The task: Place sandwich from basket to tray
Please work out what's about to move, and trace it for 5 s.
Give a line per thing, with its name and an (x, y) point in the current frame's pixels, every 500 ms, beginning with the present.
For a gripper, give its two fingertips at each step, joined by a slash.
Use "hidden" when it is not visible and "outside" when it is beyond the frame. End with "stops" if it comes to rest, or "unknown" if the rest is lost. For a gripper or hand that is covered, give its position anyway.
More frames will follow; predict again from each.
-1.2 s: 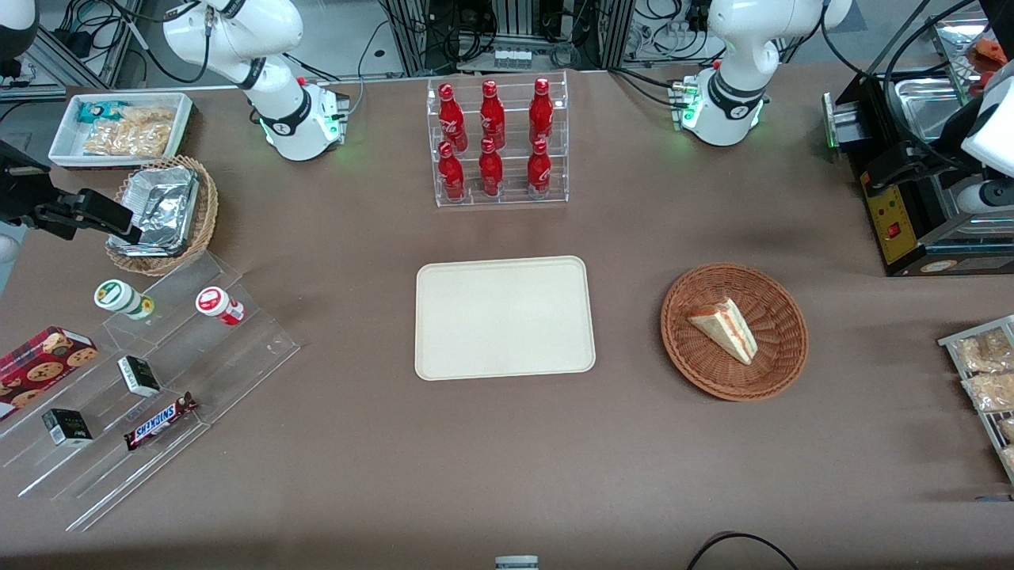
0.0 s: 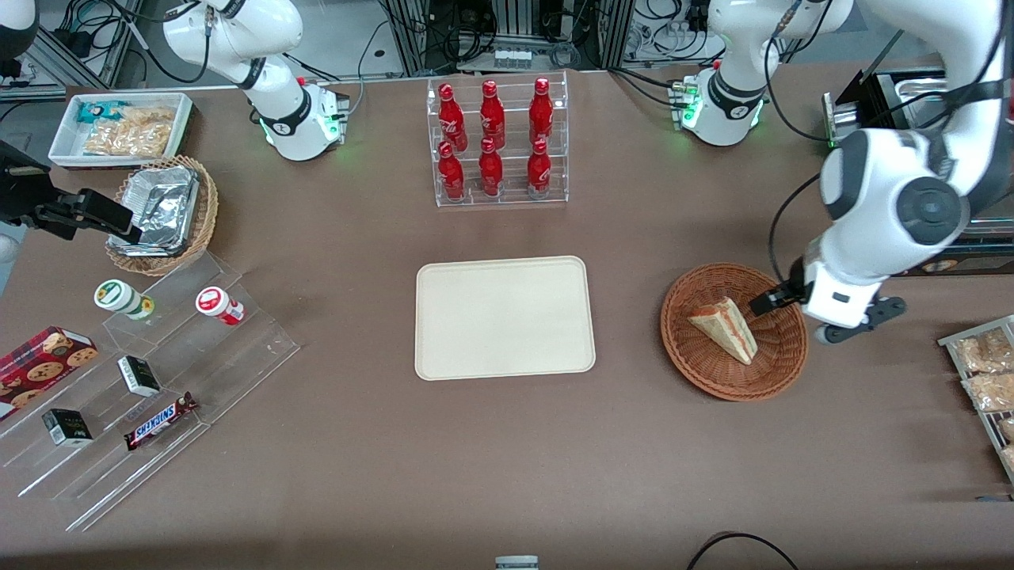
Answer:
triangular sandwich: (726, 329) (726, 329) (726, 329) (726, 329) (731, 330) (723, 330) (642, 326) (567, 322) (525, 318) (512, 315) (508, 314)
gripper: (759, 310)/(803, 290) (731, 320)/(762, 290) (718, 320)/(747, 291) (708, 331)/(736, 303) (712, 326)/(725, 314) (735, 313)/(742, 307) (628, 297)/(636, 293) (544, 289)/(553, 288) (513, 290)/(523, 290) (503, 293)/(514, 293) (487, 296)/(521, 296)

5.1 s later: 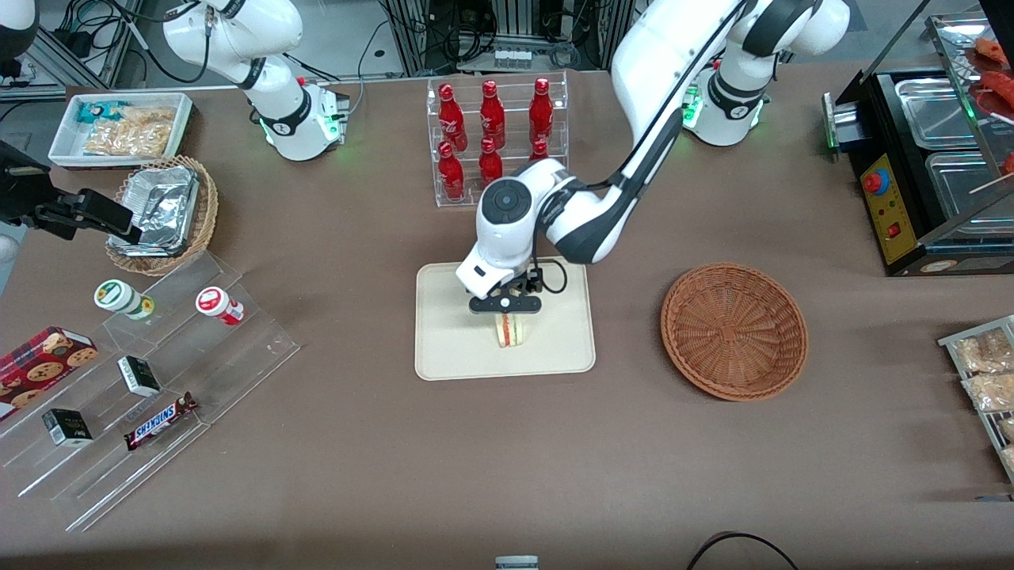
gripper: (485, 296)/(523, 295) (566, 267)/(618, 253) (683, 257)/(738, 240) (765, 246)/(822, 228) (789, 247)/(846, 230) (805, 248)/(863, 232) (814, 249)/(872, 233) (813, 249)/(872, 233) (813, 249)/(872, 233) (824, 249)/(882, 234) (832, 236)/(896, 230)

